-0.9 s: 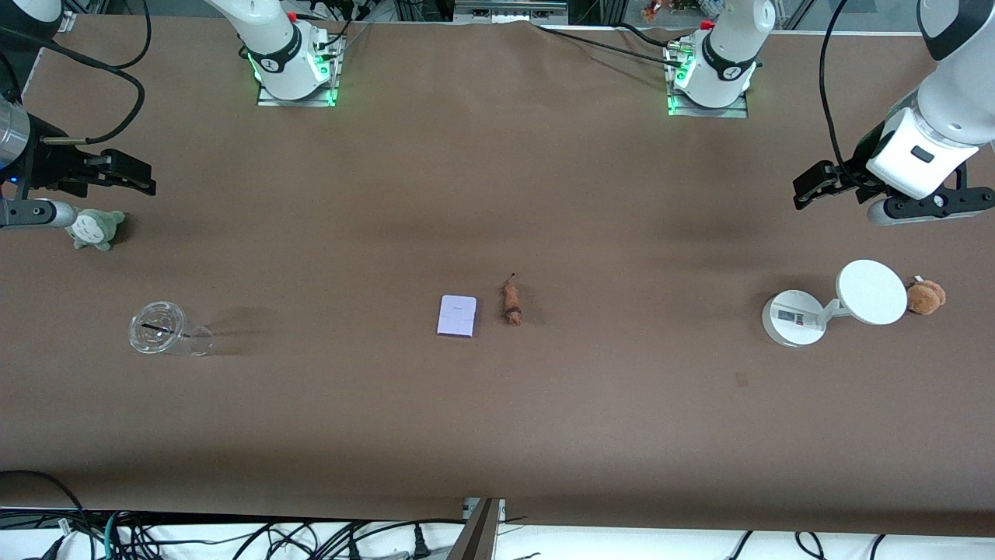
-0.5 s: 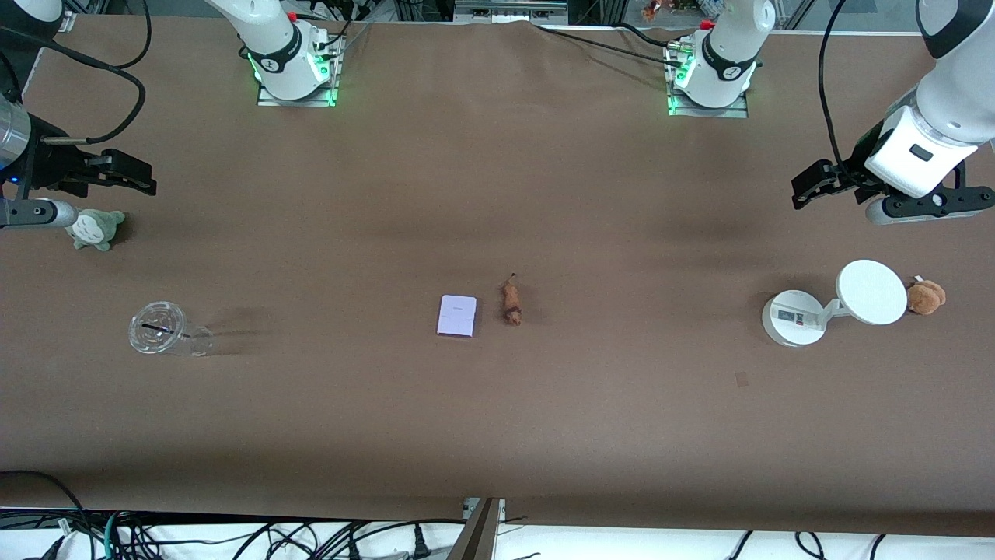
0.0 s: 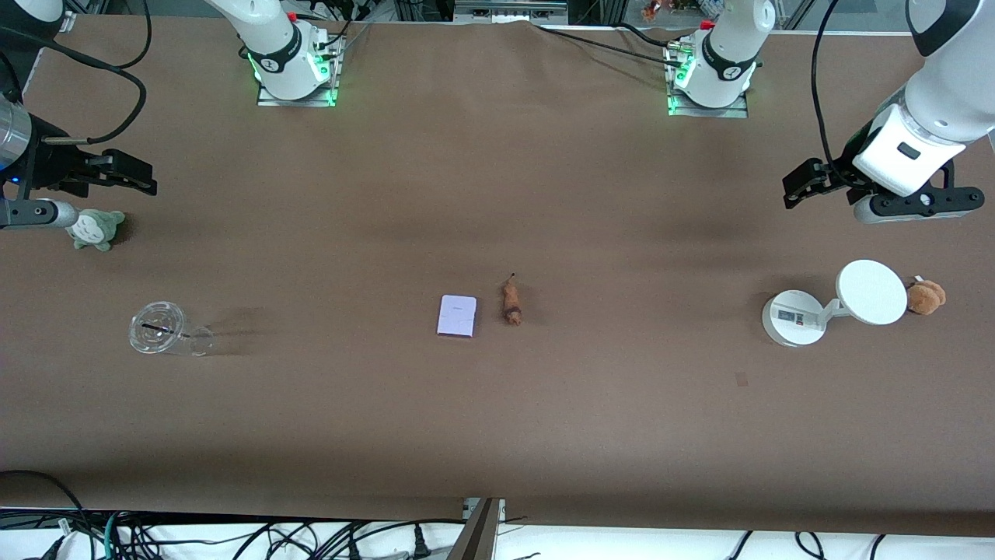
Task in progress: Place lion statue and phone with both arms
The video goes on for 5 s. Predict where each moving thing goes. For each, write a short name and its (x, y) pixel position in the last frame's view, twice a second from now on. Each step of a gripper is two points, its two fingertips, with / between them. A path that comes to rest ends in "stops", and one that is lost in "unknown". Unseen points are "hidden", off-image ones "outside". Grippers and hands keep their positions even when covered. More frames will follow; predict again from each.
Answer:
brown lion statue: (512, 300) hidden hidden hidden (512, 300) hidden hidden hidden hidden hidden (714, 334)
robot's left gripper: (785, 204)/(843, 200) (715, 226)/(770, 221) (575, 296)/(622, 284) (500, 301)/(544, 293) (478, 299)/(520, 293) (491, 313)/(532, 306) (499, 316)/(523, 312) (512, 320)/(528, 317) (572, 343)/(591, 340) (664, 360)/(681, 359) (701, 350)/(718, 351)
robot's right gripper: (91, 192)/(153, 190) (91, 193)/(153, 191) (111, 220)/(171, 217) (152, 268)/(206, 265) (250, 316)/(297, 315) (330, 322)/(373, 327) (373, 316)/(414, 323) (408, 309)/(448, 318) (421, 306)/(461, 315) (435, 304)/(474, 312) (438, 305)/(476, 313)

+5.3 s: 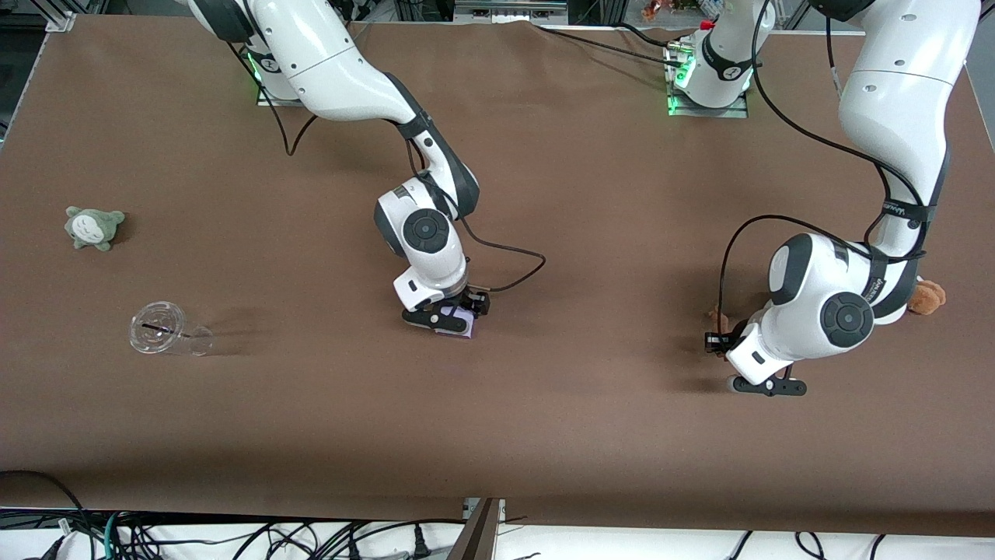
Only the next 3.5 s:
lavender folded phone: (457, 316) (429, 336) (348, 359) (269, 361) (260, 352) stops
robot's left gripper: (707, 348)/(724, 349) (716, 349)/(733, 350) (714, 347)/(730, 348) (707, 345)/(740, 349) (710, 345)/(753, 350) (729, 318)/(780, 323) (783, 250)/(843, 249) (810, 208)/(867, 201)
robot's right gripper: (441, 308)/(475, 315) (411, 329)/(446, 333) (326, 350)/(363, 350) (246, 351)/(285, 351) (239, 343)/(277, 344) (232, 344)/(274, 346) (190, 342)/(240, 343) (166, 283)/(222, 281)

